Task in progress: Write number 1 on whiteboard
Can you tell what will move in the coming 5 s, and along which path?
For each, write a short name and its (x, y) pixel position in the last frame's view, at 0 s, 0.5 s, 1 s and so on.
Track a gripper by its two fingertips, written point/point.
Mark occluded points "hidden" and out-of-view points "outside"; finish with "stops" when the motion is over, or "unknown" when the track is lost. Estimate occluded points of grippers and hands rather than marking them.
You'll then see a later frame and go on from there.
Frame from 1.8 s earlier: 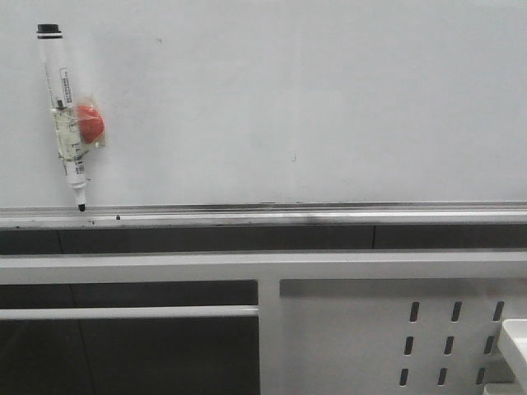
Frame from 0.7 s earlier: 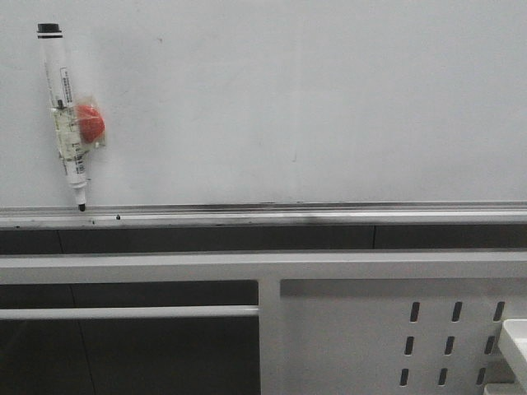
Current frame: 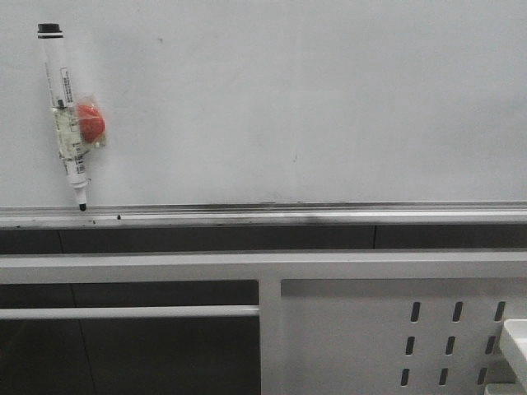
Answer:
white marker with taped red magnet: (69, 118) (69, 118) (69, 118) (69, 118) (69, 118) (84, 122) (127, 144) (180, 184) (223, 215) (229, 212) (235, 209)
left gripper: outside outside outside (52, 154)/(55, 167) (101, 180)/(106, 189) (111, 165)/(117, 173) (138, 184)/(146, 197) (168, 207)/(178, 233) (193, 224)/(206, 262) (203, 213)/(218, 261) (212, 202)/(229, 259)
right gripper: outside outside outside outside outside outside outside outside (225, 170)/(238, 193) (223, 178)/(237, 199) (221, 186)/(235, 206)

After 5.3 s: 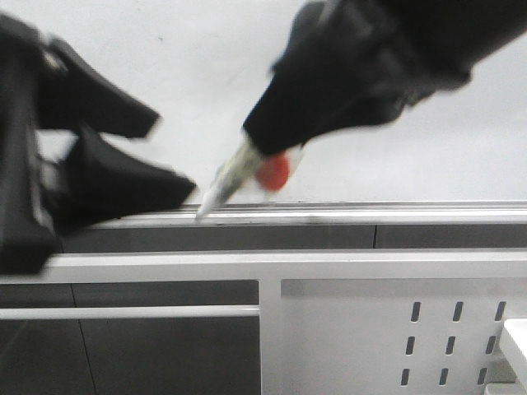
white marker with taped red magnet: (260, 152) (359, 10) (381, 0) (352, 1) (346, 55) (304, 139) (236, 97) (212, 64) (164, 73) (88, 90) (92, 119)
left gripper: (158, 120)/(194, 187) outside outside outside outside outside (119, 58)/(143, 97) (175, 93)/(203, 132) (149, 115)/(170, 143) (100, 138)/(110, 150) (111, 164)/(117, 170)
right gripper: (249, 128)/(259, 146) outside outside outside outside (296, 112)/(306, 133) (221, 60)/(238, 83) (194, 18)/(213, 42) (216, 11)/(233, 31) (257, 4)/(269, 17) (289, 16)/(309, 40)

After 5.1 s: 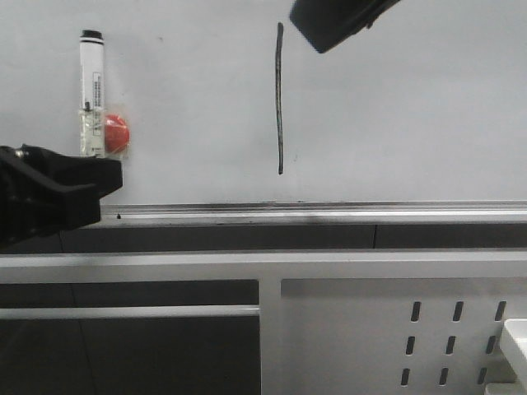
white marker with taped red magnet: (96, 125) (113, 97) (113, 97) (113, 98) (115, 97) stops
left gripper: (116, 169)/(122, 175) (136, 146)/(142, 152) (136, 146)/(142, 152) (139, 146)/(145, 152) (148, 145)/(154, 152) (110, 139)/(116, 148) (54, 132)/(60, 144) (16, 95)/(25, 116) (3, 64)/(16, 92) outside outside

